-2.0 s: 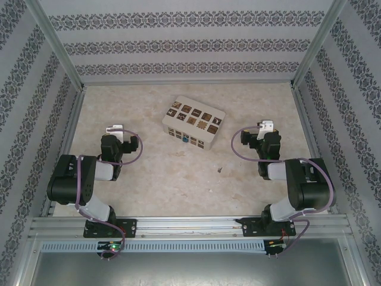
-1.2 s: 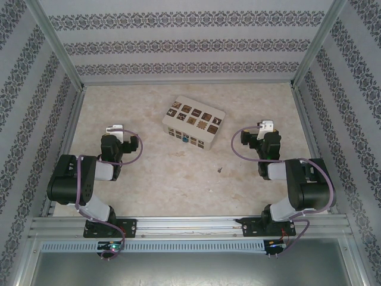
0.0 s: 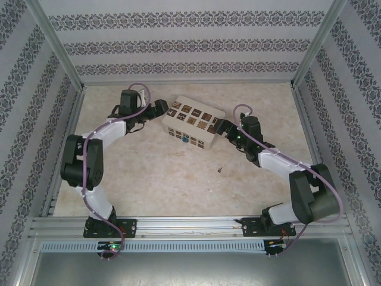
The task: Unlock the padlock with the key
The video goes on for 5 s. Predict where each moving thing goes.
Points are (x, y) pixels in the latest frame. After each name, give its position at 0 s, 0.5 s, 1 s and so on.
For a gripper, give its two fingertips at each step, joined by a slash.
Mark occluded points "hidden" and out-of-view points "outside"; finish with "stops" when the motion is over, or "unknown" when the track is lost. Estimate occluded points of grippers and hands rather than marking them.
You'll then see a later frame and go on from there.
beige box with picture tiles: (193, 122) (193, 123) (191, 125) (184, 130) (180, 132) stops
small blue padlock: (185, 139) (186, 140) (186, 143) (184, 150) (179, 151) stops
robot's left gripper: (153, 114)/(167, 107) (165, 114)/(178, 107) (166, 122)/(179, 116) (157, 135)/(171, 128) (154, 134)/(169, 127) (151, 129)/(166, 122) (131, 131)/(148, 126) (126, 147)/(142, 140) stops
robot's right gripper: (217, 124)/(230, 134) (210, 123)/(223, 132) (204, 121)/(218, 130) (196, 121)/(210, 128) (192, 126)/(207, 133) (198, 130)/(215, 135) (215, 145)/(233, 147) (217, 165)/(229, 166) (217, 169)/(224, 169) stops

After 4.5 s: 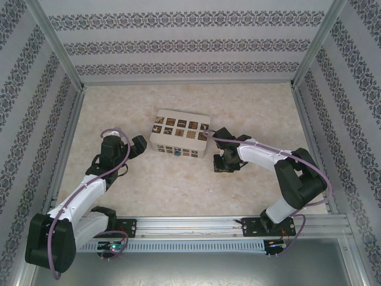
robot's left gripper: (125, 148)/(142, 140) (125, 148)/(142, 140) (123, 135)/(141, 128) (134, 118)/(149, 109) (149, 112)/(155, 98) (175, 106)/(177, 89) (189, 105)/(189, 89) (190, 102)/(189, 89) (188, 100)/(187, 91) (187, 99)/(187, 93) (186, 98)/(186, 98)
robot's right gripper: (218, 170)/(223, 171) (219, 170)/(222, 170) (221, 161)/(221, 161) (222, 127)/(222, 127) (212, 108)/(212, 108) (195, 104)/(195, 104) (187, 100)/(187, 100) (187, 101)/(187, 101) (188, 102)/(188, 102) (189, 103)/(189, 103) (190, 104)/(191, 104)

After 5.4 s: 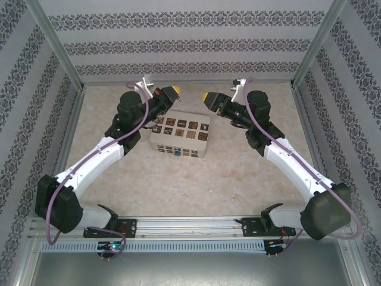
small metal key: (180, 98) (182, 98) (184, 101) (183, 100) (182, 99) (183, 99) (189, 101) (186, 105) (180, 107) (176, 107) (174, 107)
robot's left gripper: (178, 89)/(178, 89) (184, 88)/(184, 88) (186, 91)/(186, 91) (186, 90)/(186, 90) (185, 89)/(185, 89) (161, 83)/(166, 81) (145, 95)/(150, 86) (161, 103)/(165, 93) (169, 107)/(174, 99) (172, 105)/(174, 102) (173, 102)/(173, 102)
robot's right gripper: (203, 95)/(209, 98) (192, 99)/(195, 99) (186, 100)/(188, 100) (182, 100)/(183, 100) (182, 100)/(182, 100) (186, 102)/(186, 102) (192, 103)/(192, 103) (186, 109)/(186, 109) (181, 110)/(181, 109) stops

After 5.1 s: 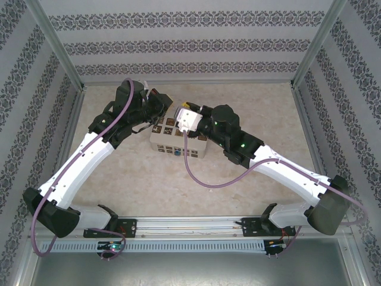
small metal key: (174, 107) (167, 114) (174, 113) (178, 112) (177, 112) (177, 112) (177, 112) (179, 114) (189, 127) (189, 135) (188, 138)
robot's left gripper: (172, 102)/(172, 102) (164, 106)/(164, 106) (174, 104)/(174, 104) (178, 103)/(178, 103) (179, 103)/(179, 103) (179, 103)/(179, 103) (178, 102)/(178, 102) (156, 98)/(169, 103) (150, 141)/(165, 141) (157, 147)/(170, 146) (159, 139)/(172, 136)
robot's right gripper: (179, 113)/(181, 107) (197, 106)/(208, 93) (194, 108)/(198, 105) (183, 113)/(185, 111) (179, 113)/(180, 112) (178, 115)/(178, 114) (178, 114)/(178, 114) (183, 116)/(183, 116) (191, 129)/(191, 129) (191, 137)/(191, 137) (191, 141)/(191, 141)

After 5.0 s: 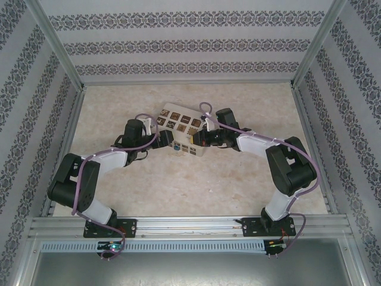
small metal key: (188, 138) (188, 138) (188, 138) (188, 138) (188, 138) (188, 138) (188, 137) (188, 137) (189, 137) (194, 136) (196, 157)
robot's left gripper: (159, 138)/(172, 136) (160, 143)/(171, 142) (166, 151)/(176, 152) (170, 149)/(180, 150) (173, 147)/(182, 147) (176, 148)/(183, 148) (178, 148)/(183, 148) (179, 147)/(183, 147) (179, 146)/(182, 146) (180, 146)/(183, 146) (182, 145)/(185, 144)
robot's right gripper: (191, 141)/(191, 141) (191, 141)/(191, 141) (191, 141)/(191, 141) (191, 141)/(191, 141) (191, 141)/(191, 141) (191, 141)/(191, 141) (191, 141)/(191, 141) (191, 141)/(191, 141) (191, 140)/(191, 140) (197, 138)/(197, 138) (197, 160)/(198, 160)

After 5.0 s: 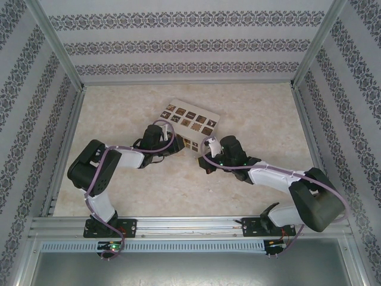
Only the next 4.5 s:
small metal key: (196, 157) (194, 154) (191, 151) (189, 149) (188, 147) (187, 147) (186, 145) (186, 144) stops
robot's right gripper: (198, 160)/(198, 159) (196, 157)/(196, 157) (192, 152)/(192, 152) (190, 151)/(190, 151) (190, 150)/(190, 150) (189, 149)/(189, 149) (188, 149)/(188, 149) (187, 148)/(187, 148) stops

